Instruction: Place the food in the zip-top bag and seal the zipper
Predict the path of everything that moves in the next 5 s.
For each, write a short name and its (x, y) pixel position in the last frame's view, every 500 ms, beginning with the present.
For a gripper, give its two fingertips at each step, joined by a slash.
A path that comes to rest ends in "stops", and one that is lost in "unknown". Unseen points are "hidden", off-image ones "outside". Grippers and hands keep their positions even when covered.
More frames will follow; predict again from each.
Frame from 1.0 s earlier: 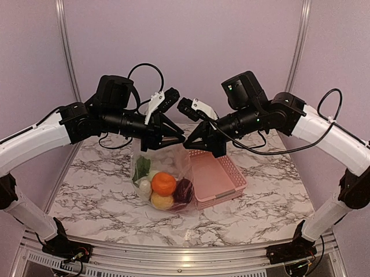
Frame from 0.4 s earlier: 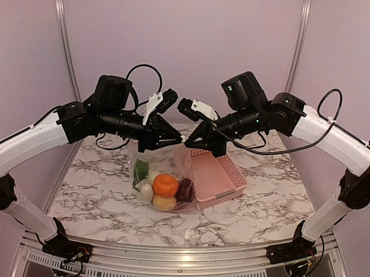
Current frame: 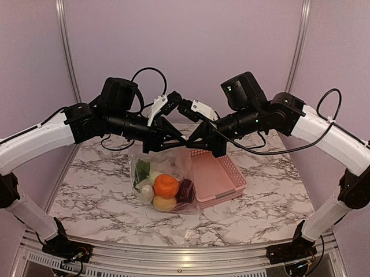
clear zip-top bag: (162, 179) (162, 179) (161, 178) (159, 178) (156, 179) (156, 175) (157, 174) (157, 177) (158, 181) stops
orange fruit: (166, 186) (166, 187) (165, 186) (164, 186) (162, 187) (163, 185) (163, 186) (163, 189) (166, 193) stops
yellow lemon: (165, 201) (165, 202) (164, 201) (164, 201) (163, 203) (163, 201) (164, 203) (166, 207) (168, 210) stops
white radish with green leaves: (145, 182) (144, 183) (144, 183) (142, 183) (139, 185) (140, 183) (140, 186) (140, 192) (142, 197) stops
robot's left gripper: (184, 139)/(186, 144) (180, 139)/(181, 142) (180, 139)/(181, 140) (169, 139)/(169, 140) (158, 138)/(160, 141) (167, 132)/(168, 136) (137, 111)/(146, 121) (159, 124)/(163, 133) (171, 137)/(172, 140) stops
robot's right gripper: (186, 145)/(186, 145) (184, 144)/(184, 144) (183, 143)/(183, 143) (183, 140)/(183, 140) (192, 135)/(195, 128) (168, 147)/(169, 144) (167, 139)/(168, 138) (167, 142)/(168, 141) (170, 148)/(170, 145) (173, 155)/(175, 149) (175, 151)/(176, 147)

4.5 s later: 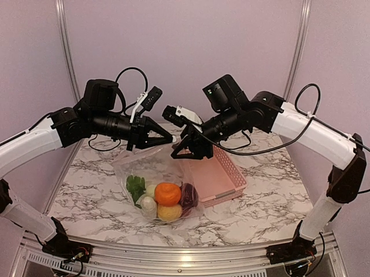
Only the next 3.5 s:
clear zip-top bag: (158, 182) (159, 182) (159, 182) (162, 179) (169, 172) (179, 173) (181, 173) (182, 173)
orange fruit: (168, 194) (167, 194) (167, 193) (169, 191) (173, 187) (187, 187) stops
yellow lemon: (169, 211) (169, 211) (169, 211) (170, 210) (174, 207) (191, 206) stops
dark purple vegetable: (188, 196) (188, 196) (188, 196) (189, 194) (193, 191) (205, 189) stops
white radish with green leaves: (143, 198) (143, 197) (142, 197) (144, 196) (149, 194) (165, 197) (168, 196) (168, 192)
robot's left gripper: (172, 138)/(172, 140) (171, 138)/(172, 139) (171, 136)/(172, 141) (174, 138)/(175, 140) (157, 141)/(157, 142) (139, 155)/(140, 157) (135, 158)/(135, 160) (138, 139)/(148, 146)
robot's right gripper: (173, 156)/(174, 149) (175, 151)/(176, 147) (174, 146)/(174, 146) (174, 146)/(174, 146) (192, 134)/(192, 134) (208, 132)/(208, 132) (208, 133)/(208, 133) (197, 122)/(205, 116)

